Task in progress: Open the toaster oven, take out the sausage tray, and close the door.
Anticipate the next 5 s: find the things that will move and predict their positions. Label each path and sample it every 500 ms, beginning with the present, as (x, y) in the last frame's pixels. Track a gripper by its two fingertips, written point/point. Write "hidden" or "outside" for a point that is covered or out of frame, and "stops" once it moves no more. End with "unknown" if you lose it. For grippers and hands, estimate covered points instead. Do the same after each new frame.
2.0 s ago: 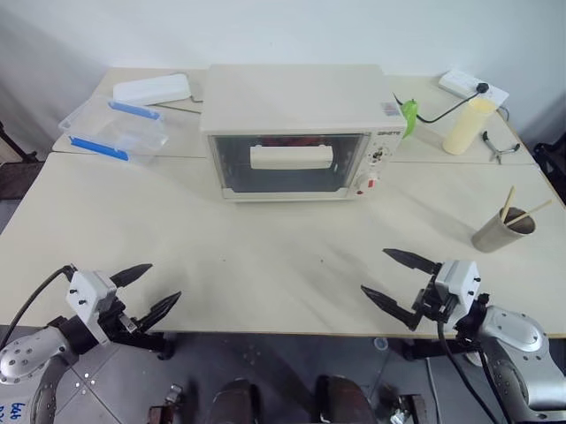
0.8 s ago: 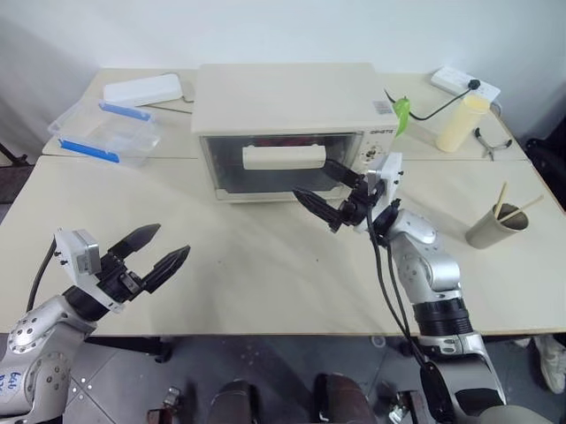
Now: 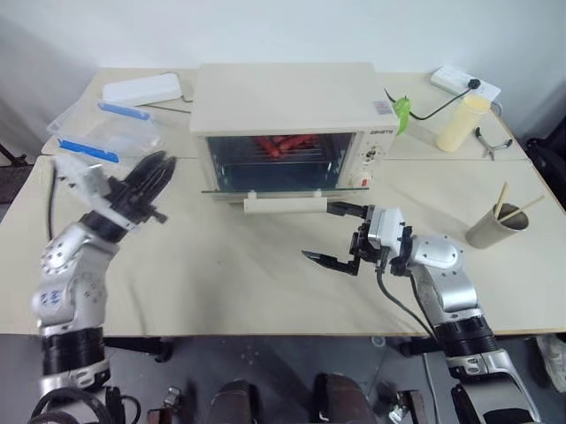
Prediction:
glass oven door with white handle: (282, 194) (294, 208) (285, 231) (286, 232) (281, 233) (276, 233) (272, 235) (267, 233) (271, 231) (279, 229) (279, 229)
metal baking tray: (279, 146) (290, 146) (284, 146) (283, 146) (278, 146) (273, 147) (269, 148) (264, 159) (272, 187) (284, 200) (287, 207)
red sausage: (266, 144) (278, 144) (272, 144) (270, 144) (265, 144) (259, 144) (256, 145) (252, 158) (260, 188) (274, 200) (273, 209)
red sausage: (287, 137) (299, 137) (293, 136) (291, 136) (286, 136) (281, 136) (278, 137) (283, 148) (299, 180) (318, 199) (319, 204)
red sausage: (295, 141) (307, 141) (301, 141) (299, 141) (293, 141) (288, 141) (284, 142) (289, 156) (303, 190) (320, 210) (323, 213)
left gripper: (165, 151)/(176, 157) (232, 187)/(234, 190) (247, 225)/(249, 228) (198, 218)/(223, 238) (194, 204)/(220, 225) (189, 190)/(217, 212) (202, 162)/(229, 185) (206, 154)/(231, 173) (204, 159)/(227, 178) (206, 170)/(223, 185) (219, 199)/(215, 203)
right gripper: (320, 207)/(302, 252) (332, 221)/(313, 264) (394, 221)/(375, 263) (312, 154)/(293, 192) (301, 154)/(290, 178) (290, 155)/(287, 164) (287, 156)/(286, 161) (284, 178)/(283, 182) (295, 212)/(295, 216) (310, 224)/(311, 228) (313, 228)/(314, 233)

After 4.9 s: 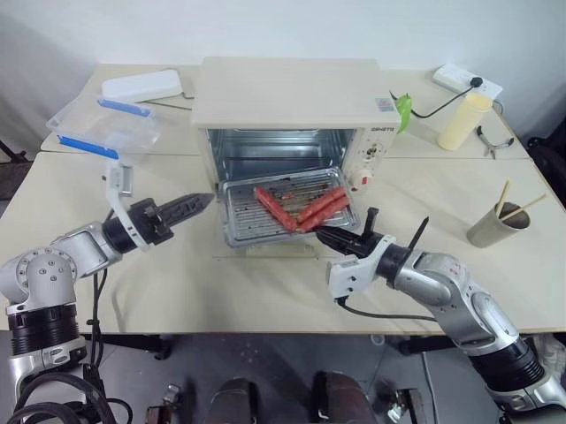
glass oven door with white handle: (279, 229) (279, 229) (277, 229) (277, 229) (281, 228) (283, 227) (284, 220) (288, 183) (291, 162) (294, 161) (309, 163)
metal baking tray: (289, 207) (279, 208) (271, 214) (241, 224) (170, 242) (125, 238) (123, 228) (121, 226) (139, 229) (227, 246) (290, 251)
red sausage: (275, 208) (264, 209) (253, 221) (223, 237) (155, 265) (111, 264) (108, 249) (105, 251) (121, 253) (198, 256) (266, 246)
red sausage: (321, 204) (311, 201) (304, 205) (274, 208) (195, 221) (121, 221) (95, 215) (93, 214) (116, 214) (216, 221) (288, 223)
red sausage: (325, 214) (316, 211) (309, 213) (281, 218) (215, 232) (144, 225) (111, 213) (110, 211) (131, 212) (226, 227) (293, 233)
left gripper: (214, 195)/(210, 199) (240, 214)/(237, 219) (236, 222)/(234, 226) (208, 238)/(207, 242) (140, 271)/(142, 276) (107, 272)/(110, 277) (112, 258)/(114, 262) (108, 258)/(111, 262) (122, 258)/(124, 263) (196, 260)/(195, 264) (254, 254)/(251, 258)
right gripper: (314, 229)/(316, 233) (307, 226)/(309, 231) (302, 225)/(304, 234) (326, 196)/(315, 227) (359, 202)/(346, 232) (363, 232)/(359, 242) (353, 231)/(353, 234) (365, 168)/(363, 171) (374, 152)/(371, 160) (397, 212)/(387, 244) (412, 237)/(396, 279)

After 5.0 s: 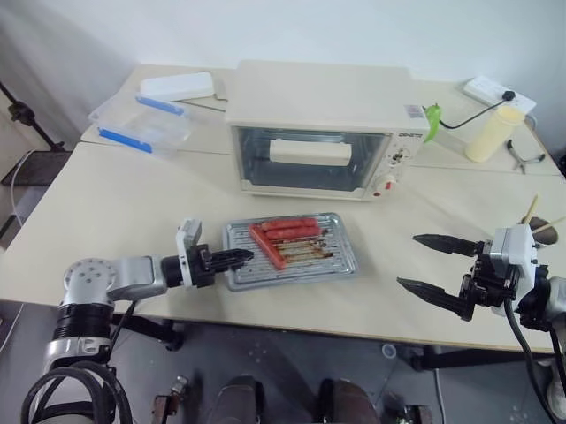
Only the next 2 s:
glass oven door with white handle: (309, 163) (316, 164) (308, 163) (295, 163) (291, 163)
metal baking tray: (290, 251) (306, 258) (314, 259) (305, 259) (302, 260)
red sausage: (266, 246) (284, 253) (293, 253) (283, 254) (281, 254)
red sausage: (288, 223) (307, 234) (316, 235) (307, 234) (304, 235)
red sausage: (293, 233) (309, 243) (318, 245) (309, 244) (307, 245)
left gripper: (254, 254)/(251, 258) (273, 258)/(269, 261) (275, 256)/(272, 263) (204, 259)/(221, 280) (140, 242)/(156, 279)
right gripper: (412, 237)/(396, 279) (413, 233)/(396, 276) (410, 234)/(393, 277) (403, 241)/(390, 287) (406, 246)/(395, 295)

